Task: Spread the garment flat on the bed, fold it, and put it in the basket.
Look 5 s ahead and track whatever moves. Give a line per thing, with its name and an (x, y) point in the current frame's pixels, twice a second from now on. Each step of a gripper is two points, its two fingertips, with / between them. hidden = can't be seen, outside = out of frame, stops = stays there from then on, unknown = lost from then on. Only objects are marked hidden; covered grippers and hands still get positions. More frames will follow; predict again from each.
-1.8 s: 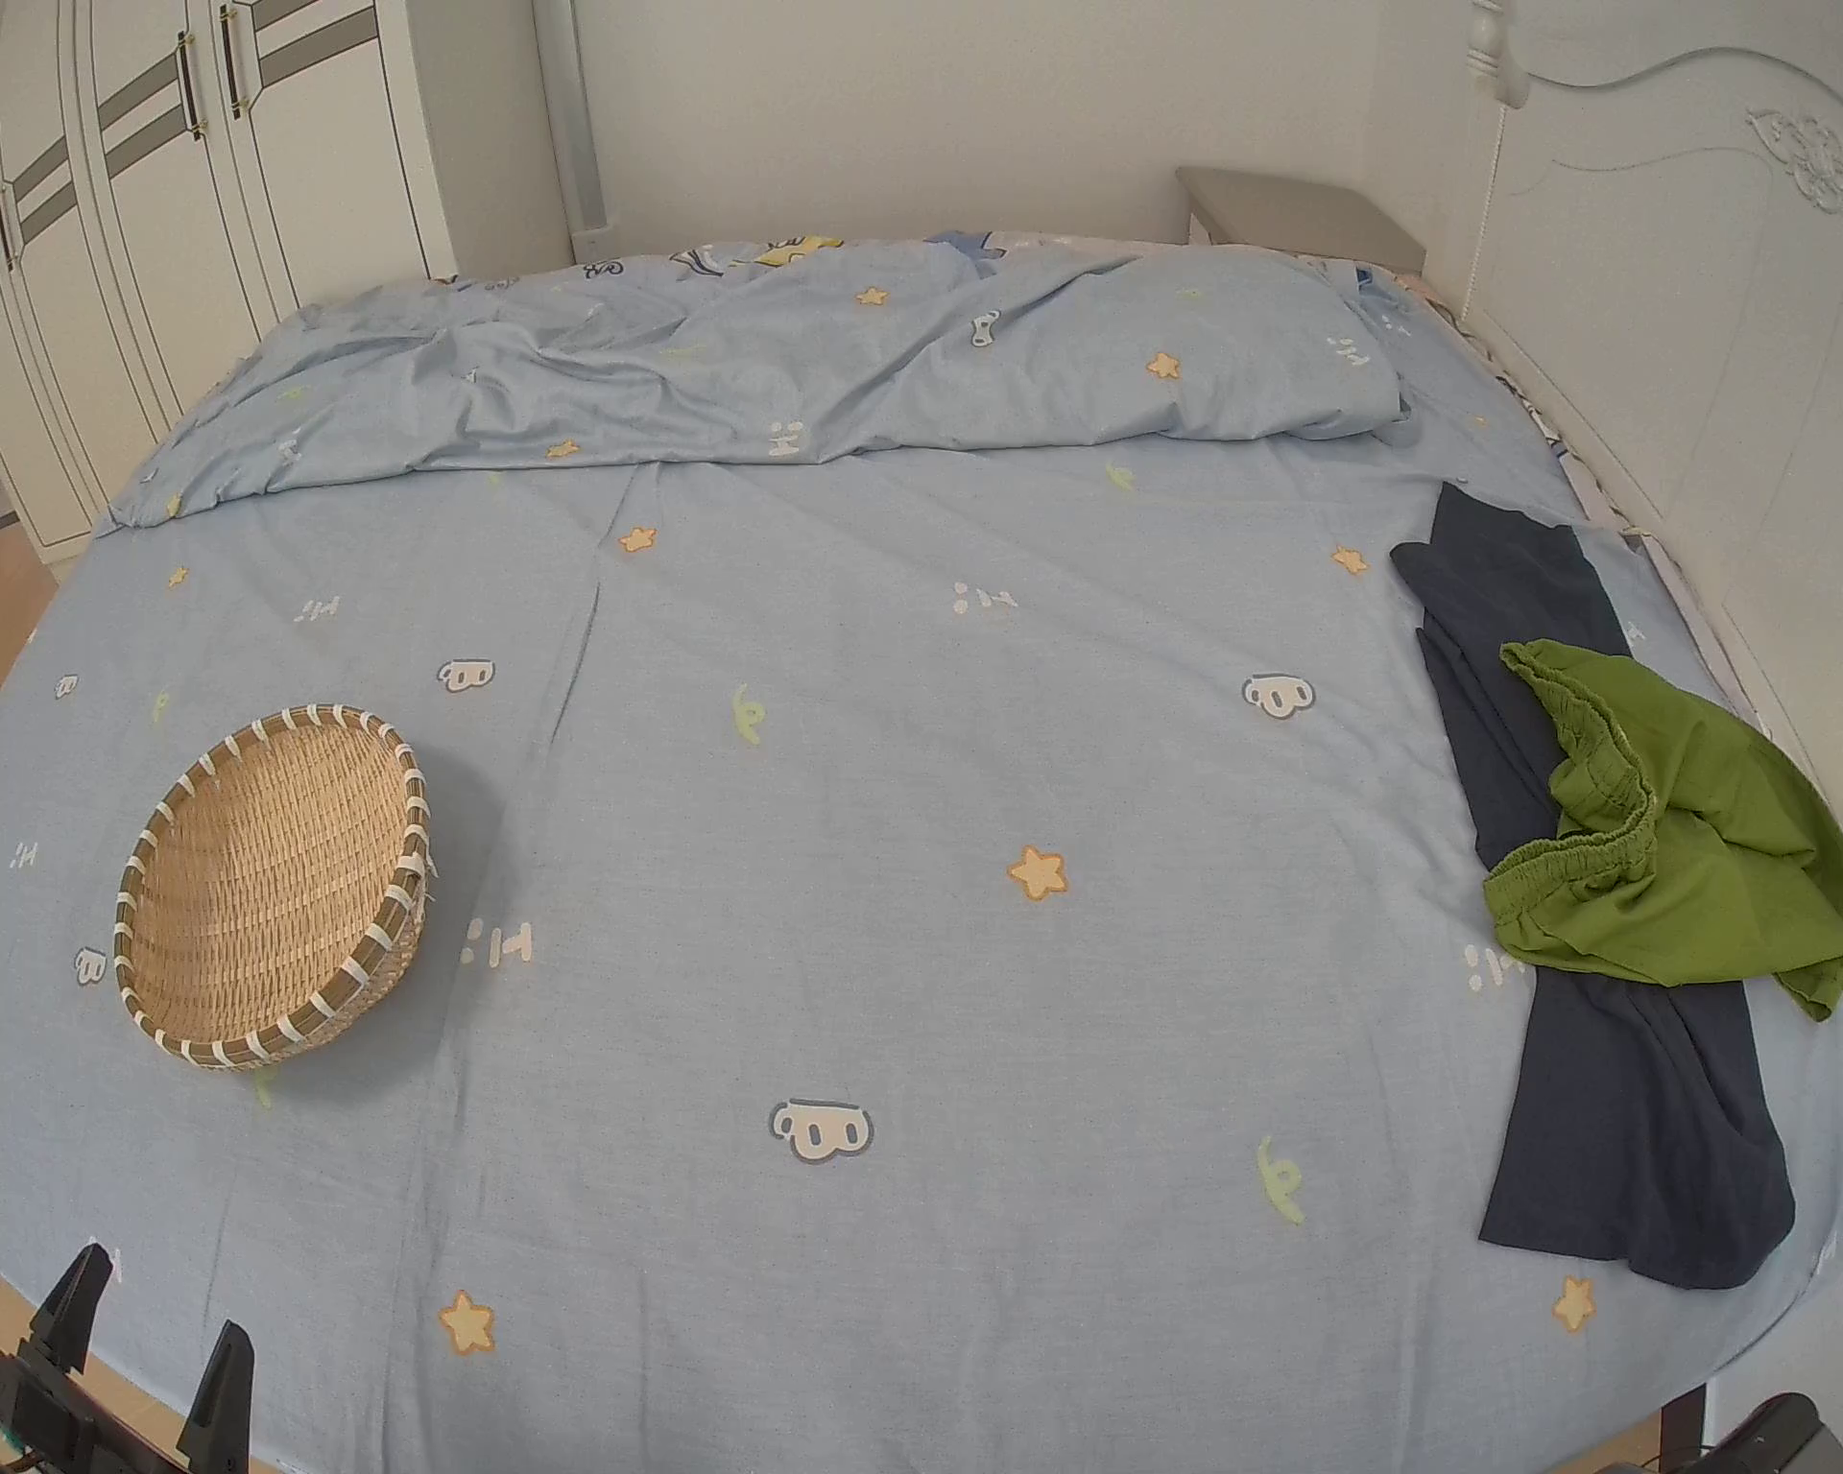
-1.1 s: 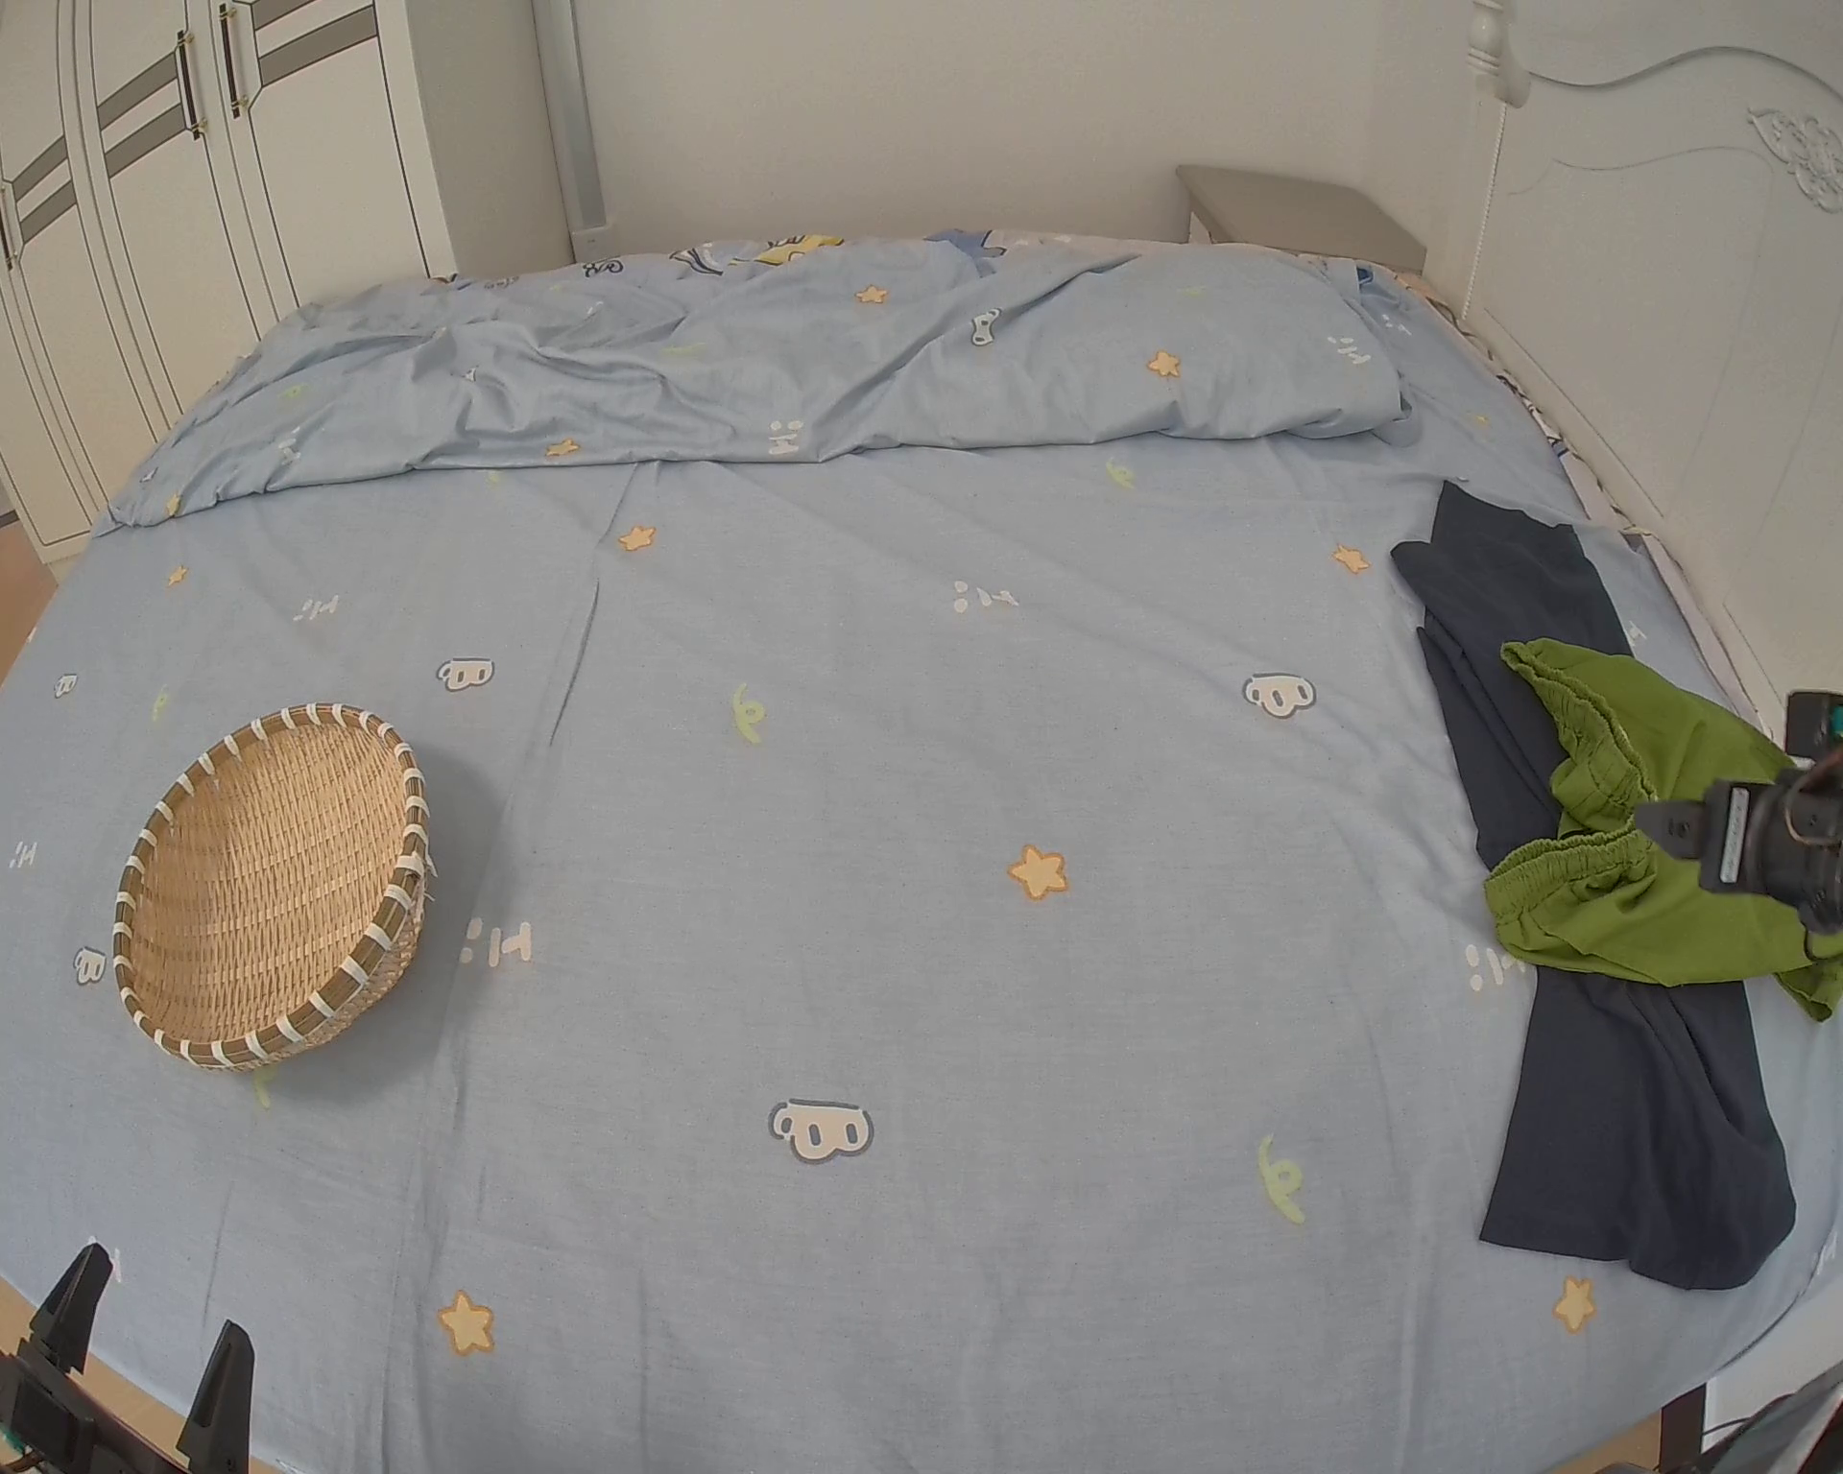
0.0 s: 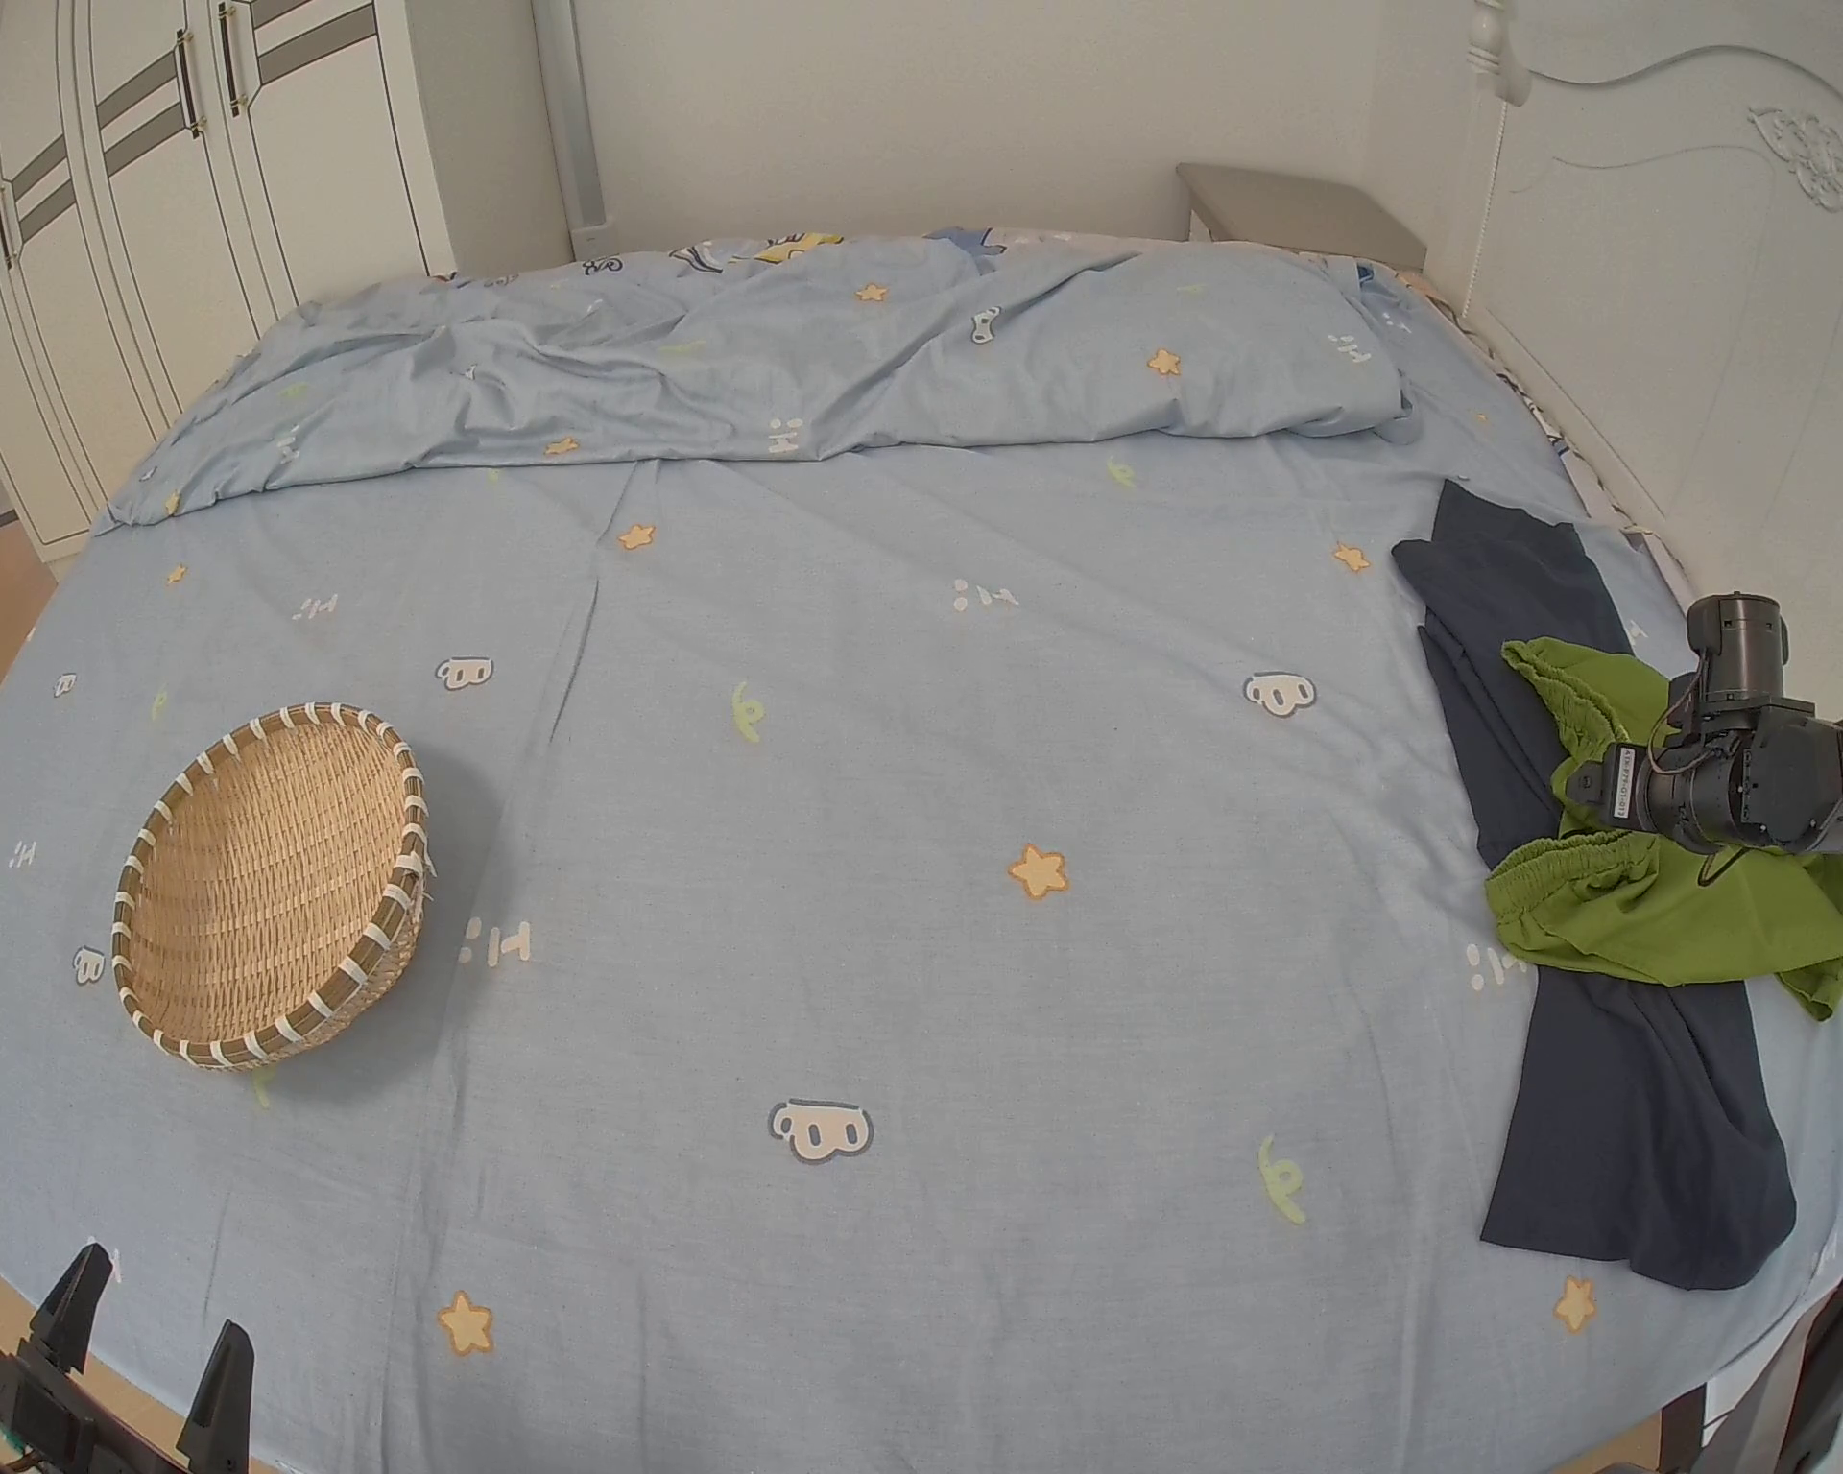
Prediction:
green shorts: (1676, 838) (1672, 840) (1654, 848) (1560, 872) (1320, 912) (1162, 983) (1048, 1060) stops
robot's left gripper: (95, 1240)/(226, 1320) (95, 1239)/(227, 1320) (95, 1239)/(226, 1319) (95, 1239)/(226, 1320) (95, 1240)/(227, 1320) (95, 1240)/(227, 1320) (95, 1239)/(227, 1320) (37, 1195)/(156, 1295) (183, 1128)/(265, 1241) (461, 1158)/(531, 1197) (577, 1252)/(649, 1292)
robot's right gripper: (1566, 790)/(1669, 802) (1606, 786)/(1618, 788) (1552, 768)/(1565, 771) (1414, 660)/(1431, 665) (1149, 573)/(1172, 583) (791, 704)/(819, 708) (644, 796)/(858, 806) (776, 826)/(981, 840) (1196, 762)/(1335, 823) (1421, 793)/(1510, 861) (1484, 811)/(1558, 879)

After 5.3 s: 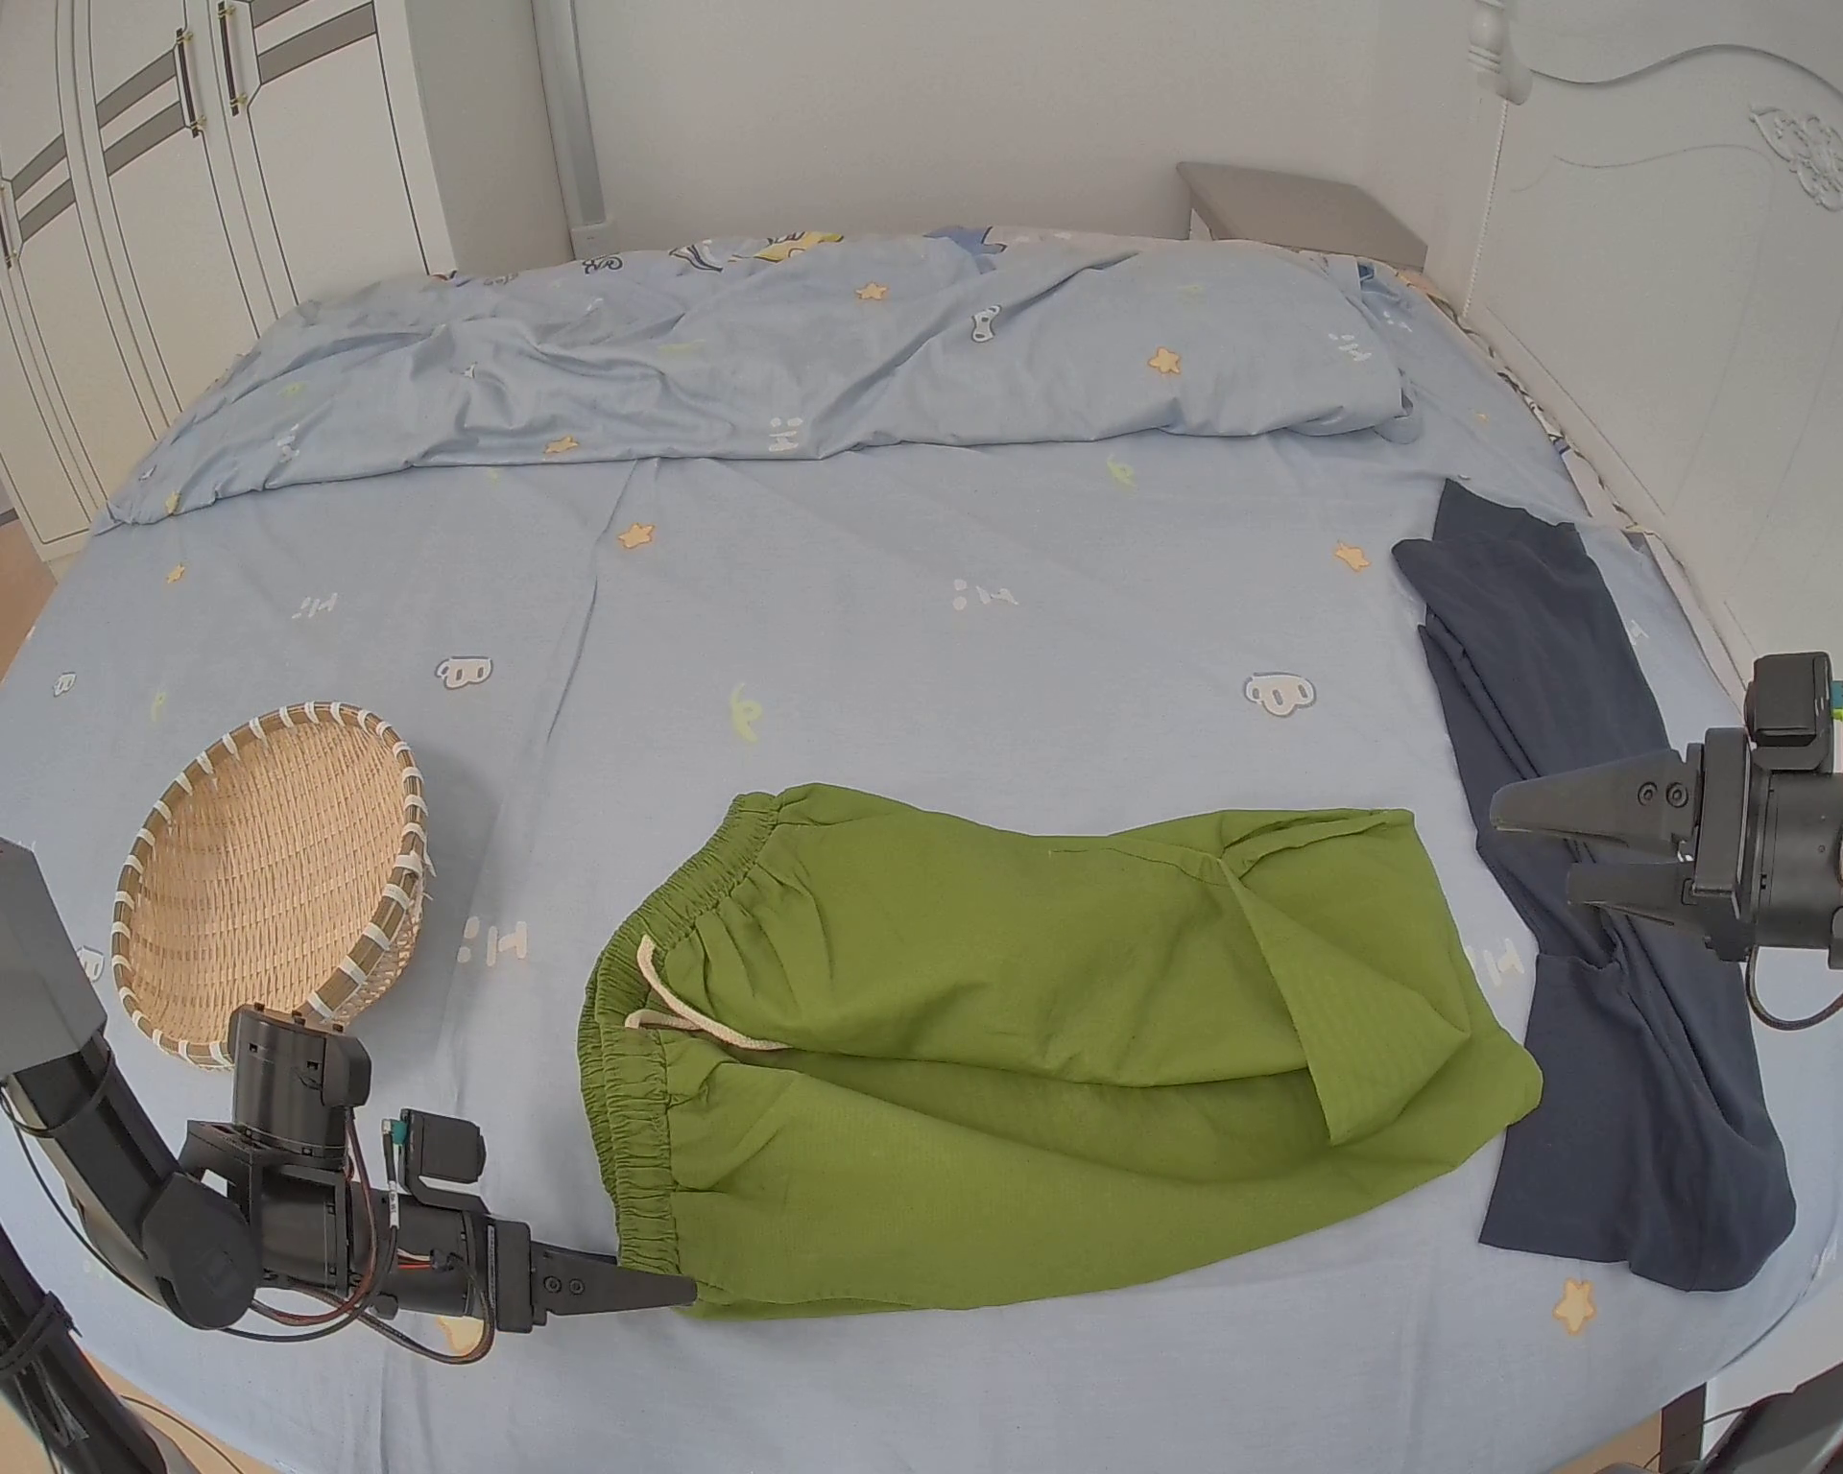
green shorts: (1048, 1060) (1048, 1060) (999, 1078) (937, 1101) (921, 1105) (919, 1105) (919, 1105) (919, 1105) (919, 1106) (922, 1116) (925, 1156)
robot's left gripper: (607, 1256)/(679, 1279) (663, 1270)/(671, 1272) (562, 1251)/(567, 1247) (464, 1284)/(468, 1281) (445, 1278)/(450, 1276) (442, 1274)/(446, 1272) (441, 1270)/(446, 1268) (443, 1275)/(447, 1273) (443, 1275)/(447, 1274) (440, 1275)/(444, 1272) (451, 1327)/(454, 1323)
robot's right gripper: (1491, 808)/(1564, 877) (1492, 808)/(1564, 877) (1485, 825)/(1558, 891) (1468, 1017)/(1546, 1054) (1452, 1202)/(1508, 1199) (1397, 1236)/(1451, 1226) (1358, 1258)/(1414, 1247) (1333, 1261)/(1386, 1250) (1339, 1273)/(1370, 1268) (1373, 1254)/(1377, 1254) (1400, 1290)/(1403, 1289)

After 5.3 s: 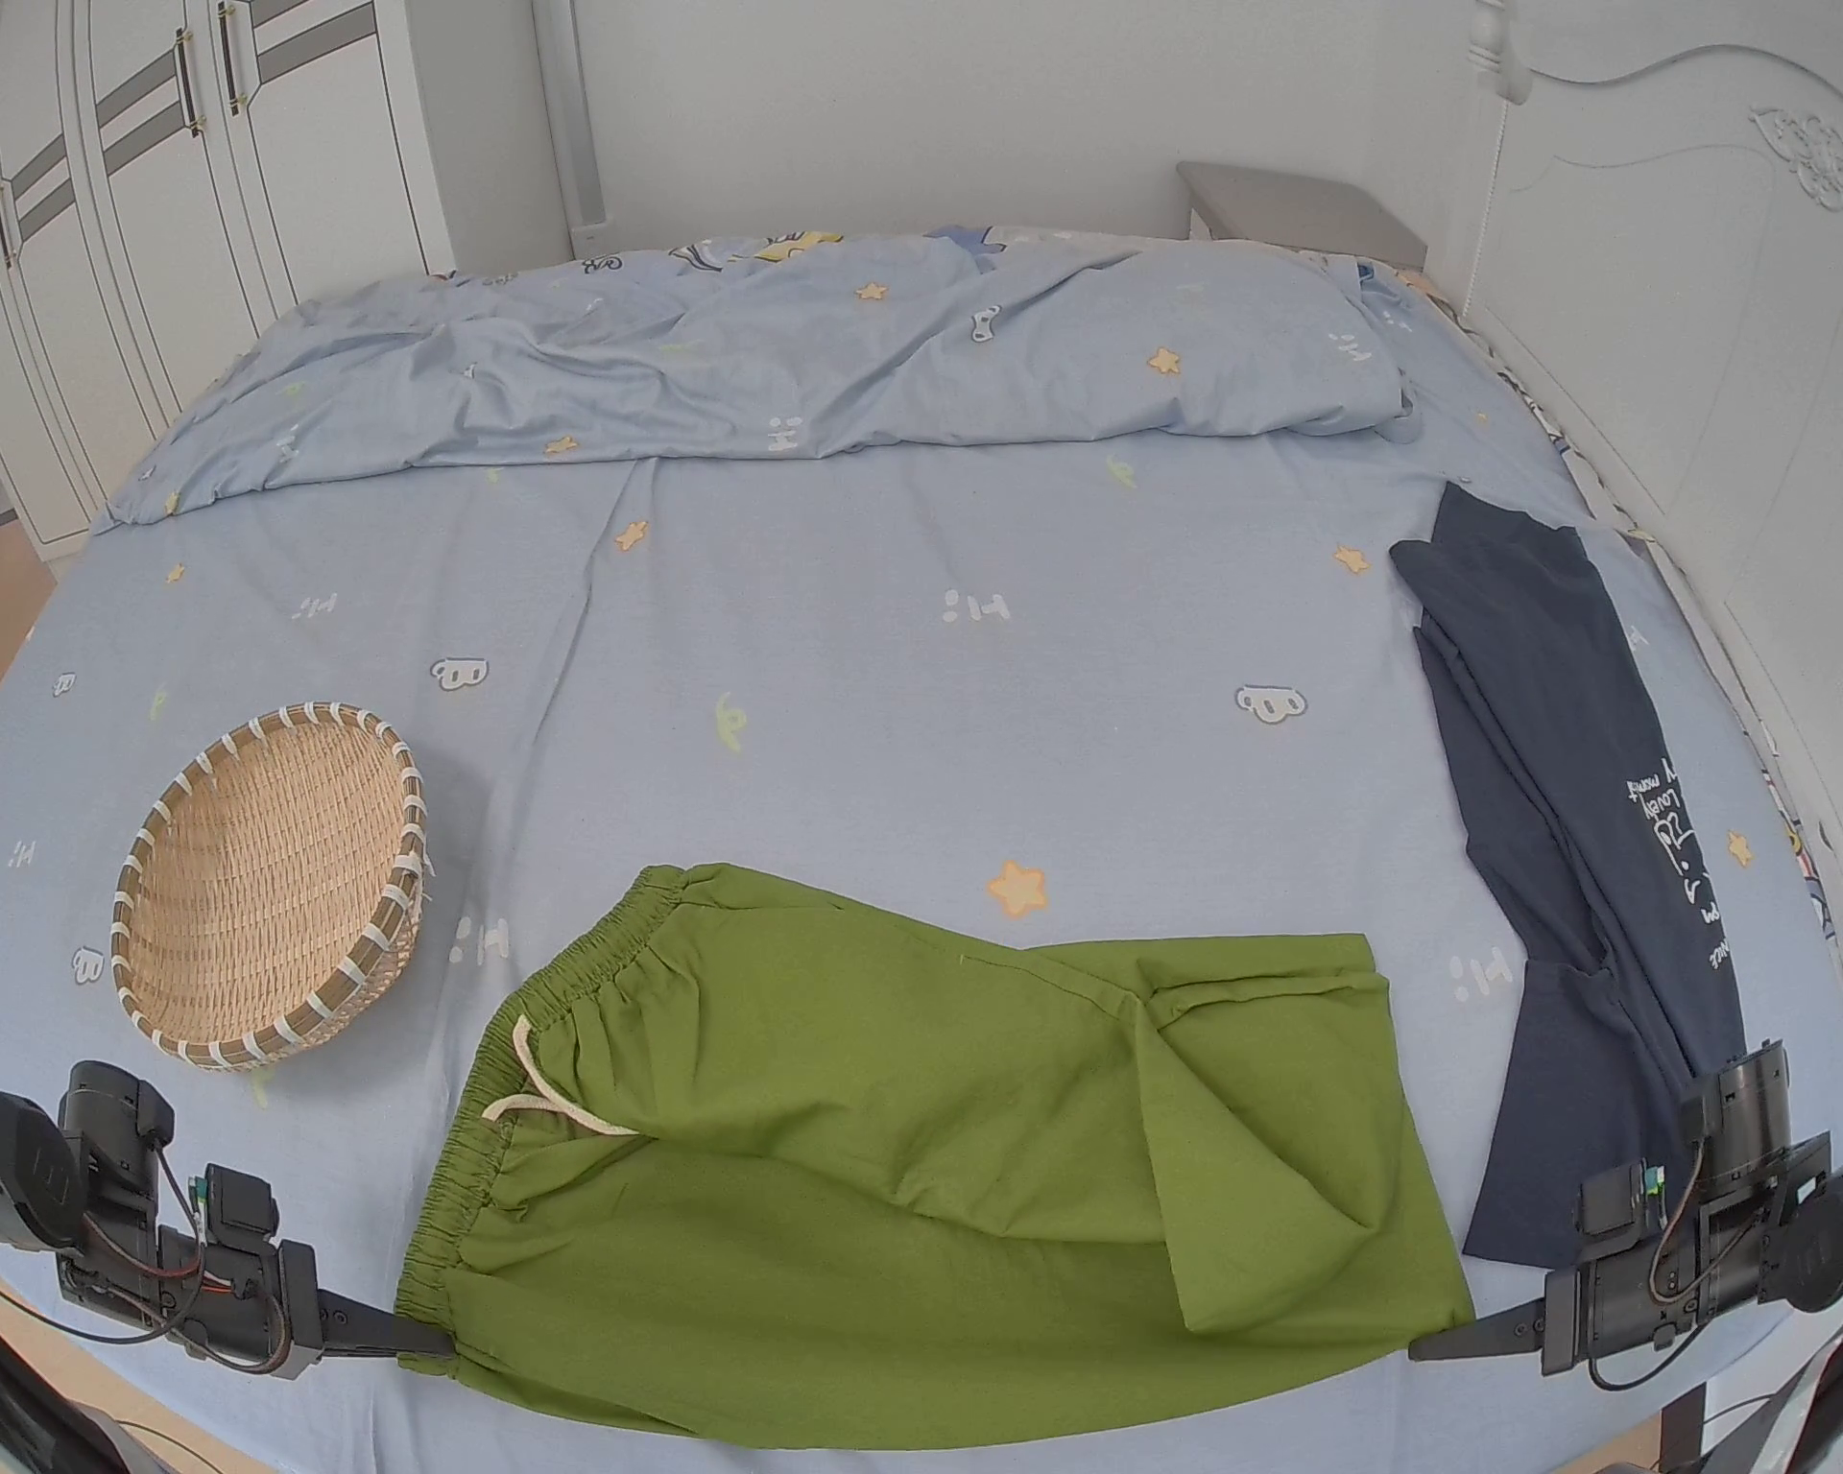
green shorts: (927, 1180) (925, 1191) (924, 1198) (924, 1198) (924, 1198) (924, 1198) (924, 1198) (924, 1198) (922, 1191) (901, 1154) (893, 1139)
robot's left gripper: (432, 1334)/(437, 1331) (437, 1341)/(443, 1338) (421, 1359)/(474, 1332) (371, 1272)/(426, 1237) (368, 909)/(436, 867) (562, 774)/(652, 731) (612, 852)/(701, 813) (654, 889)/(696, 871) (663, 876)/(669, 873) (524, 778)/(529, 774) (509, 758)/(514, 754)
robot's right gripper: (1408, 1344)/(1411, 1343) (1399, 1387)/(1403, 1385) (1355, 1400)/(1406, 1376) (1397, 1323)/(1452, 1286) (1449, 967)/(1498, 942) (1412, 893)/(1466, 875) (1380, 916)/(1442, 898) (1373, 923)/(1436, 906) (1371, 922)/(1434, 905) (1343, 962)/(1408, 935) (1222, 1132)/(1320, 1054)

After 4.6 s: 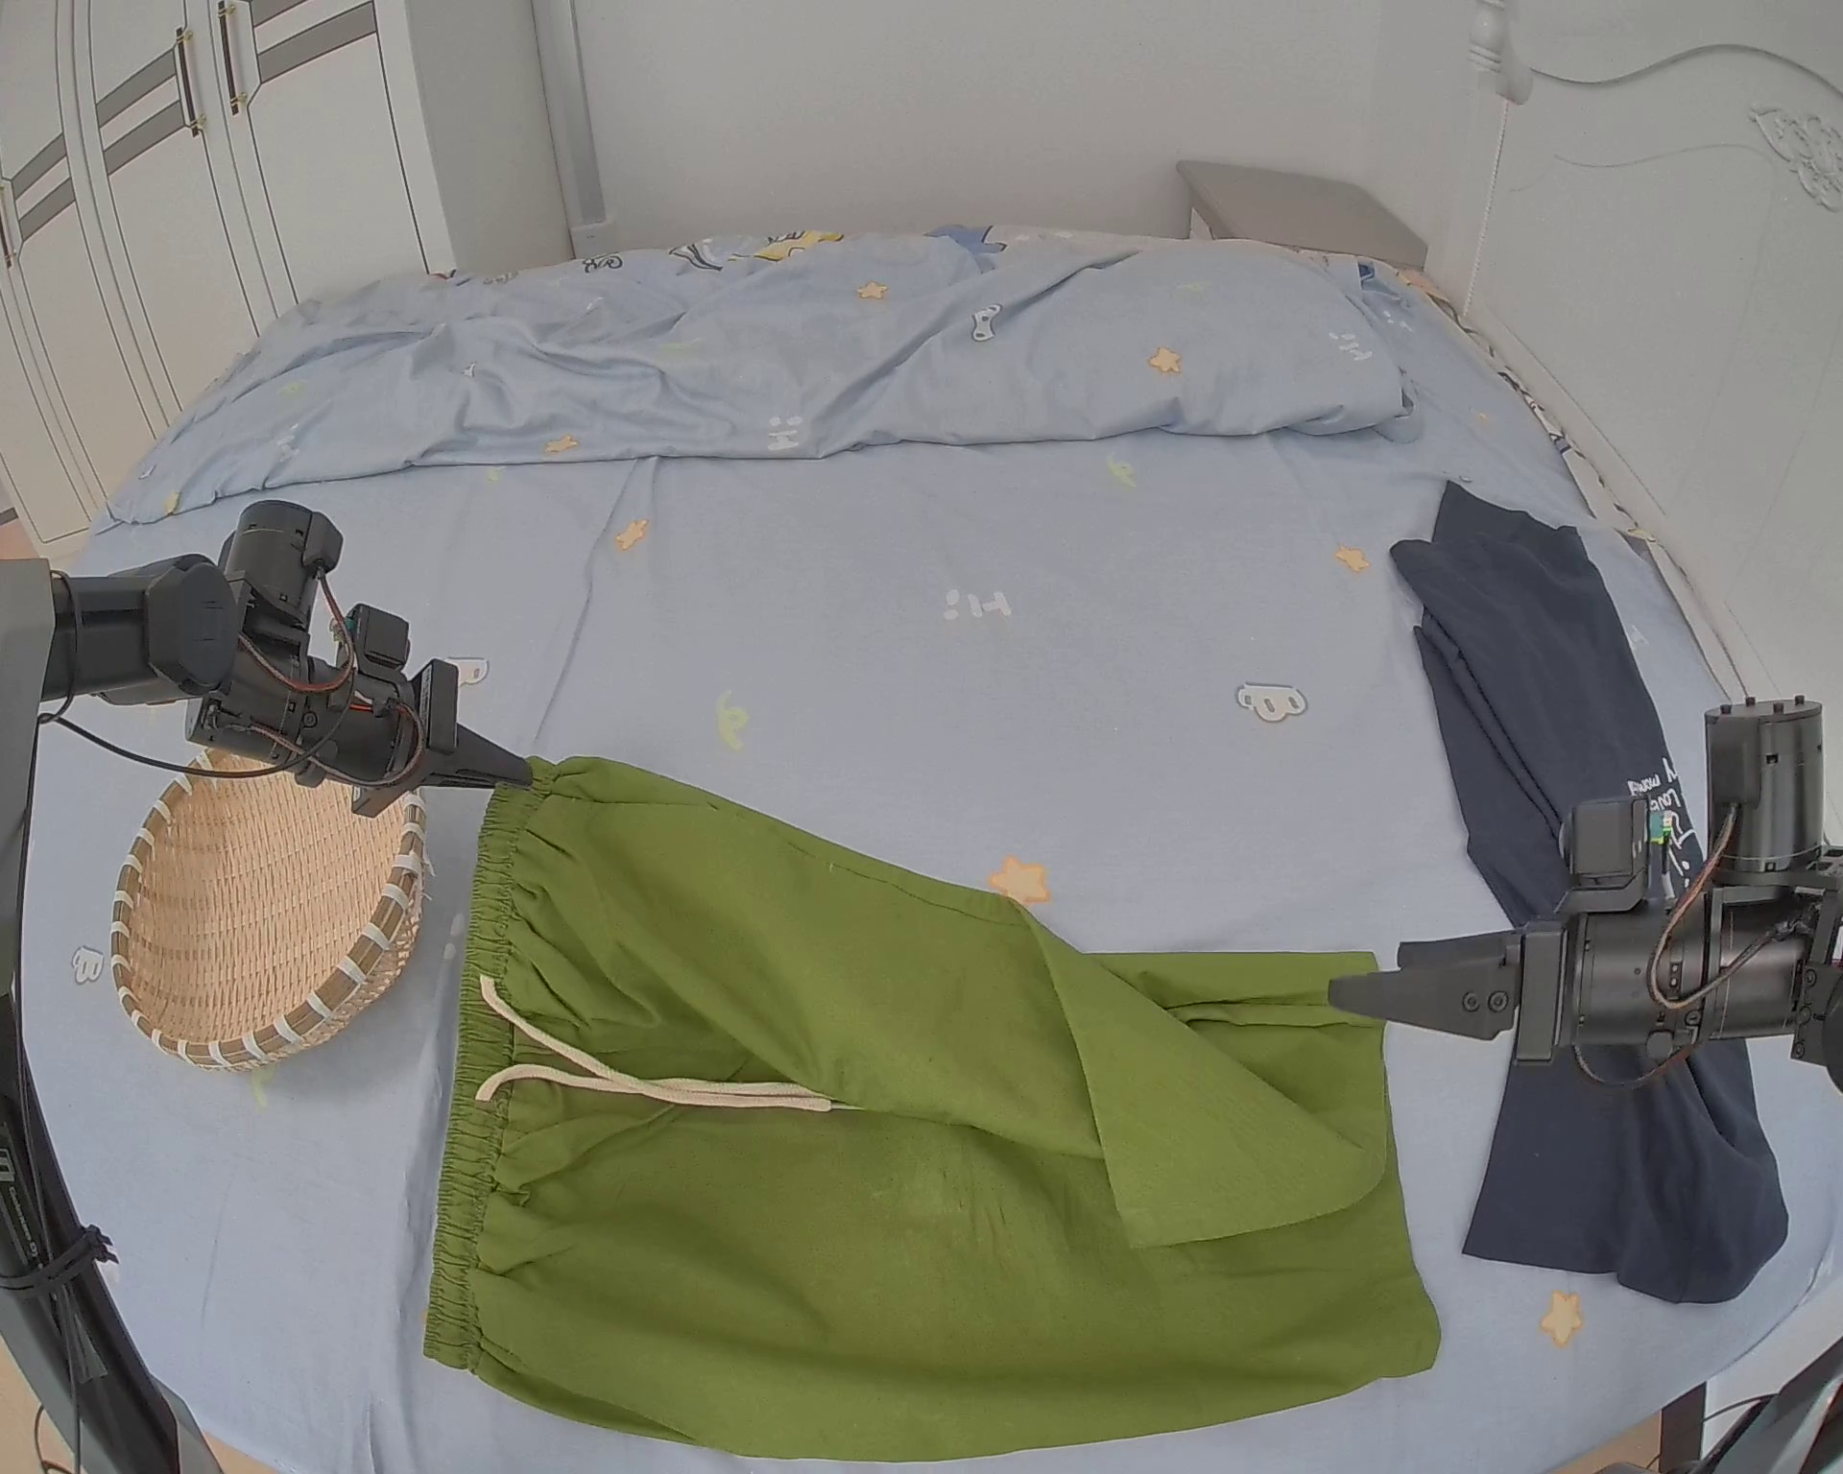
green shorts: (896, 1146) (893, 1137) (890, 1111) (890, 1105) (891, 1104) (898, 1098) stops
robot's left gripper: (515, 769)/(521, 766) (508, 751)/(514, 748) (501, 715)/(506, 710) (498, 708)/(503, 704) (499, 712)/(504, 708) (500, 716)/(505, 712) (504, 743)/(510, 739) stops
robot's right gripper: (1326, 990)/(1392, 955) (1205, 1149)/(1303, 1060) (1208, 1231)/(1301, 1105) (1118, 1279)/(1215, 1168) (1054, 1137)/(1157, 1055) (1106, 976)/(1209, 926) (1214, 859)/(1306, 832) (1258, 790)/(1348, 780) (1234, 823)/(1320, 815) (1217, 855)/(1300, 846) (1250, 857)/(1262, 856)

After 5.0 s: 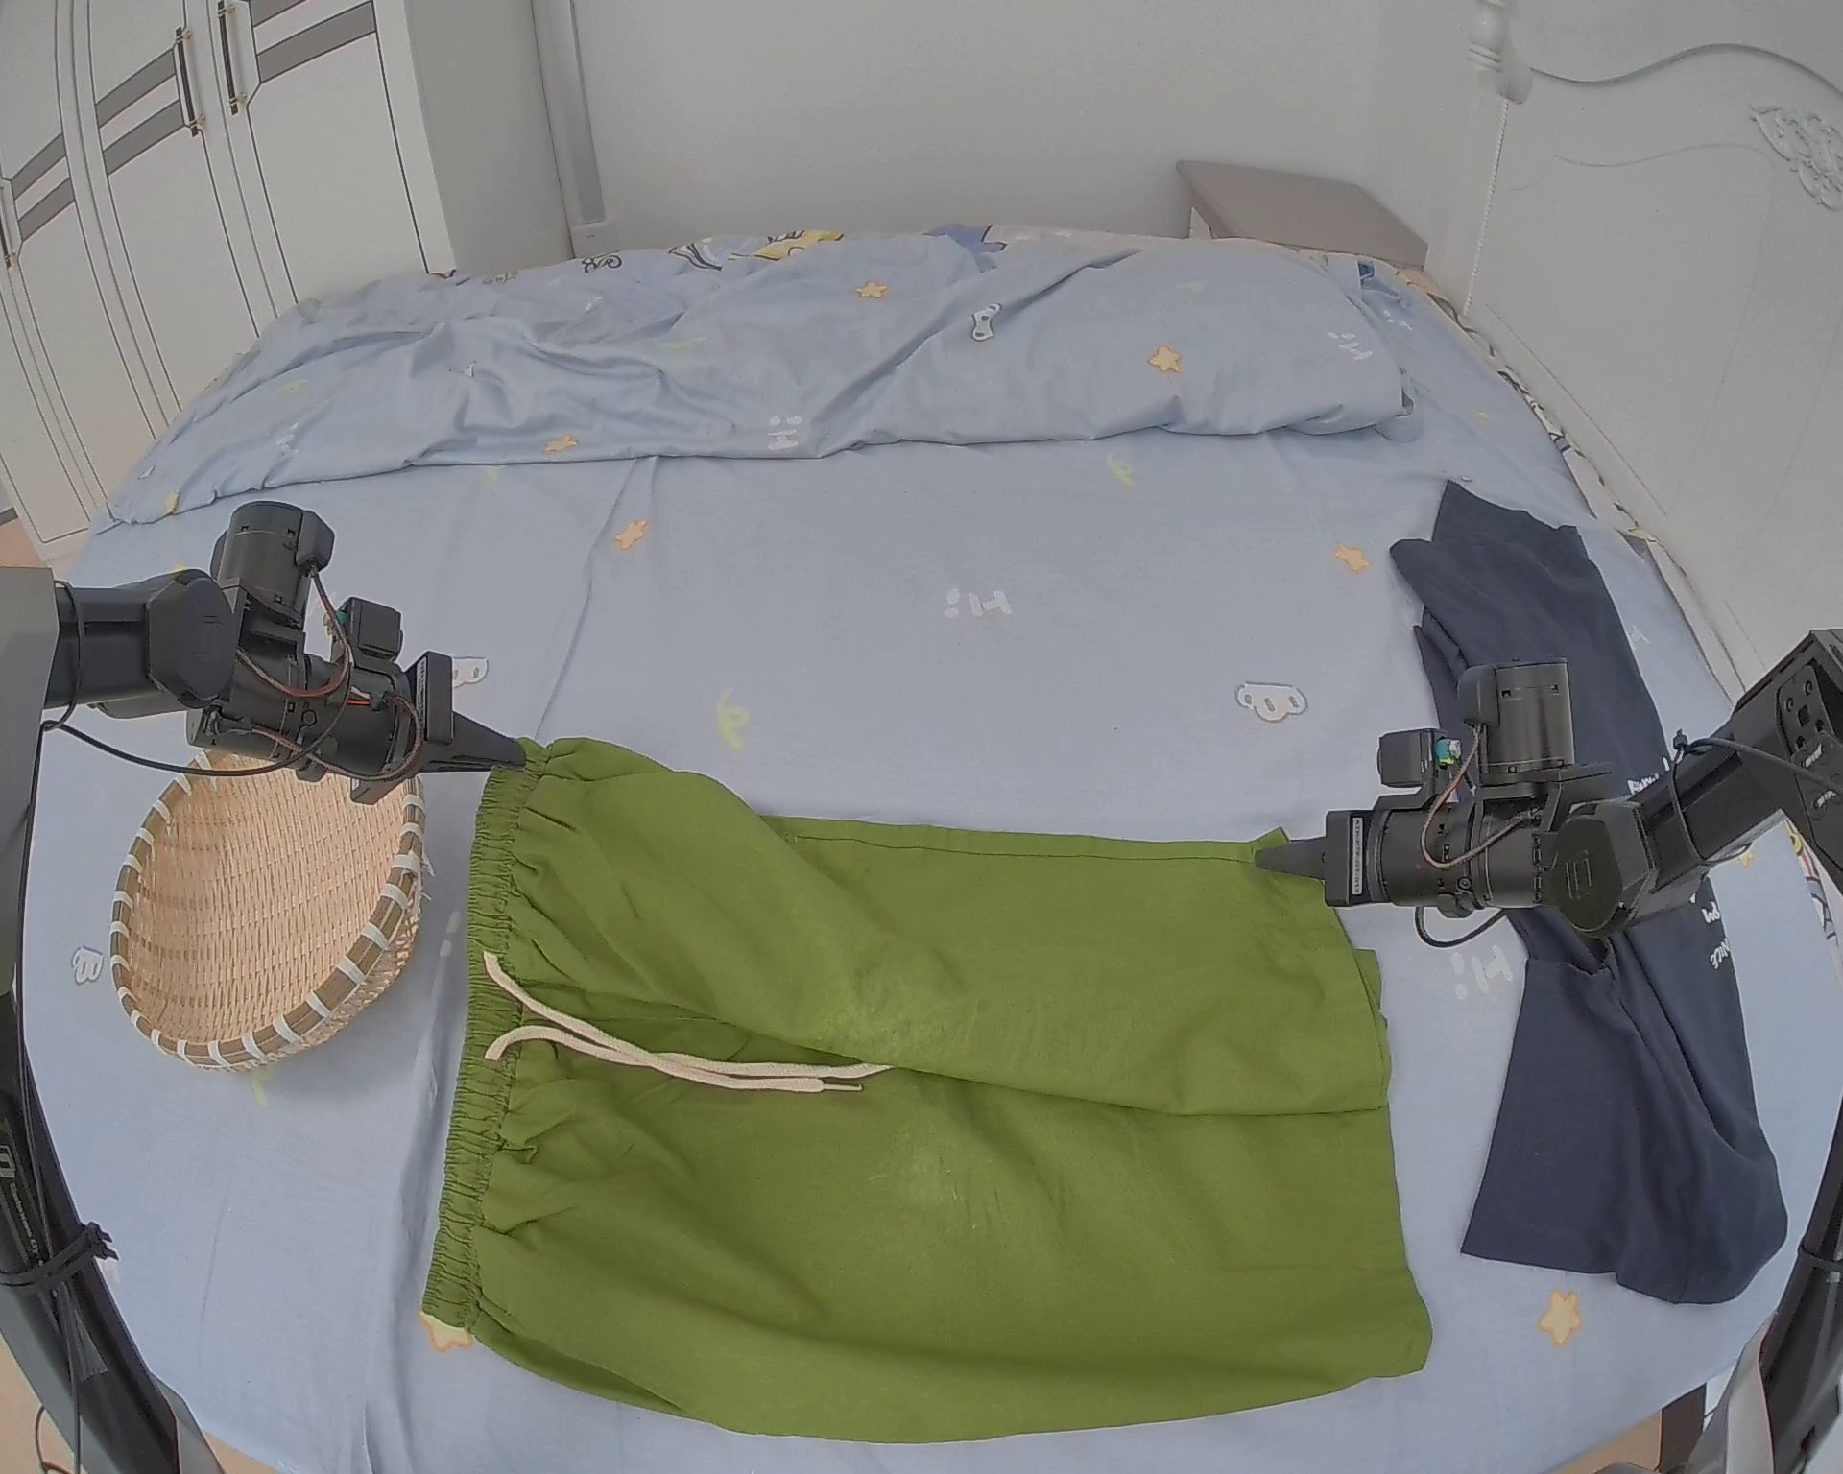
green shorts: (907, 1105) (919, 1091) (942, 1038) (946, 1009) (942, 1013) (939, 1039) stops
robot's left gripper: (507, 751)/(512, 748) (505, 736)/(510, 733) (507, 710)/(513, 707) (505, 700)/(510, 698) (505, 711)/(511, 708) (481, 721)/(558, 683) (469, 749)/(551, 706) (429, 1071)/(506, 1037) (423, 1316)/(501, 1330) (431, 1284)/(501, 1290) (451, 1238)/(516, 1224)
robot's right gripper: (1250, 857)/(1262, 856) (1276, 808)/(1282, 808) (1304, 646)/(1310, 647) (1274, 558)/(1279, 558) (1248, 594)/(1255, 595) (1209, 618)/(1295, 628) (1300, 720)/(1389, 738) (1391, 853)/(1477, 869) (1417, 1022)/(1499, 1016) (1430, 1029)/(1509, 1017) (1431, 1031)/(1510, 1019)

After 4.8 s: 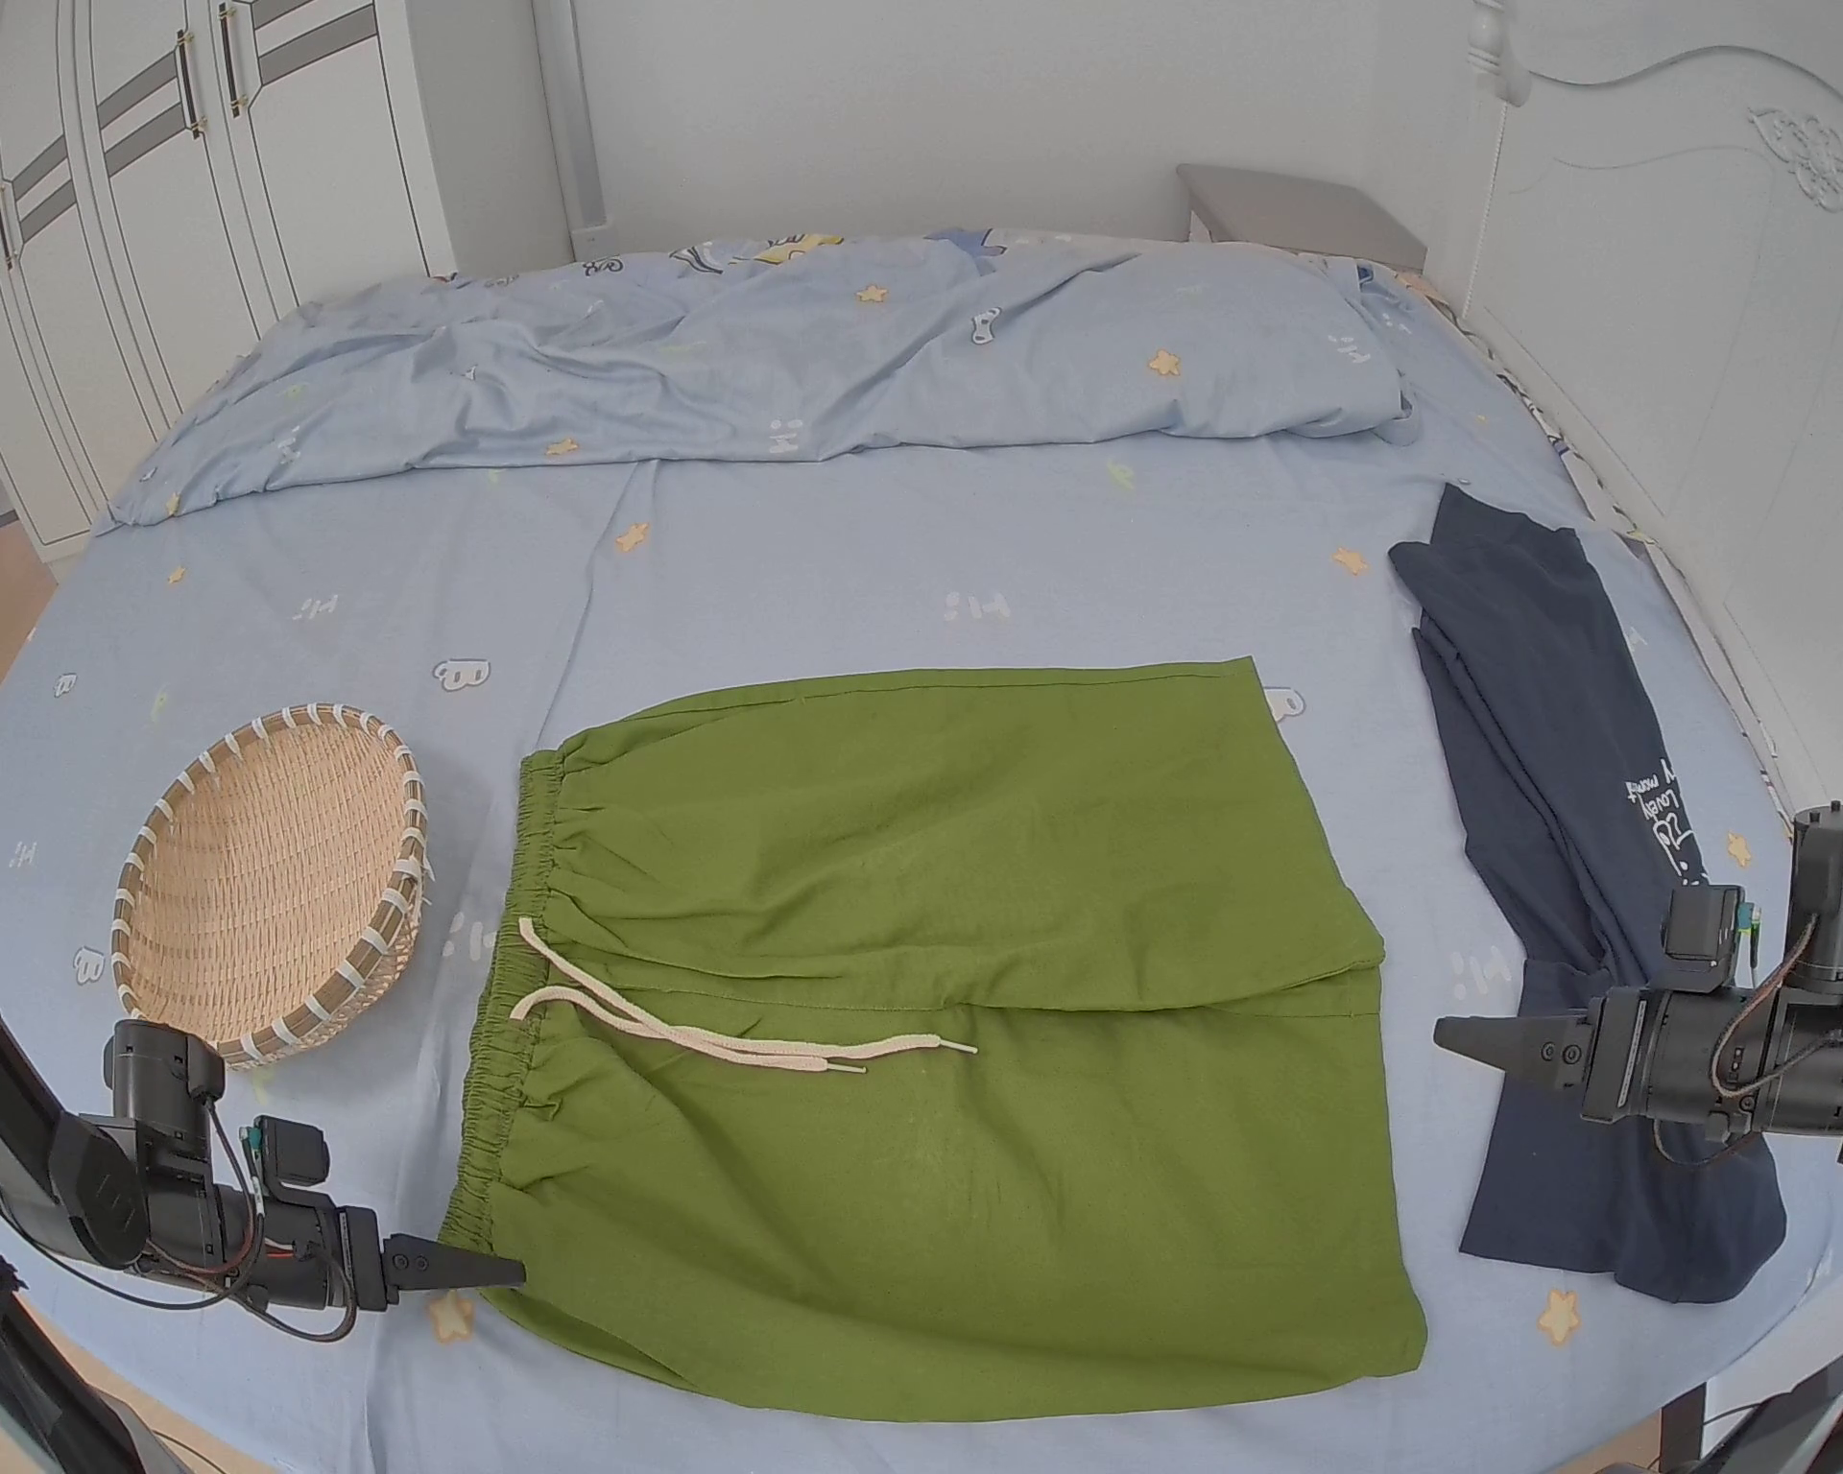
robot's left gripper: (441, 1260)/(509, 1260) (462, 1228)/(515, 1218) (462, 1252)/(467, 1250) (440, 1251)/(445, 1249) (439, 1250)/(444, 1248) (438, 1248)/(443, 1247) (439, 1248)/(444, 1247) (439, 1249)/(444, 1247) (424, 1270)/(429, 1268) (422, 1333)/(428, 1333) (412, 1248)/(417, 1245)
robot's right gripper: (1430, 1031)/(1509, 1019) (1432, 1033)/(1511, 1022) (1422, 1151)/(1503, 1130) (1413, 1342)/(1488, 1309) (1362, 1374)/(1429, 1343) (1308, 1383)/(1371, 1351) (1275, 1379)/(1338, 1354) (1318, 1365)/(1327, 1363) (1364, 1393)/(1369, 1392) (1387, 1399)/(1392, 1398) (1408, 1265)/(1412, 1266)

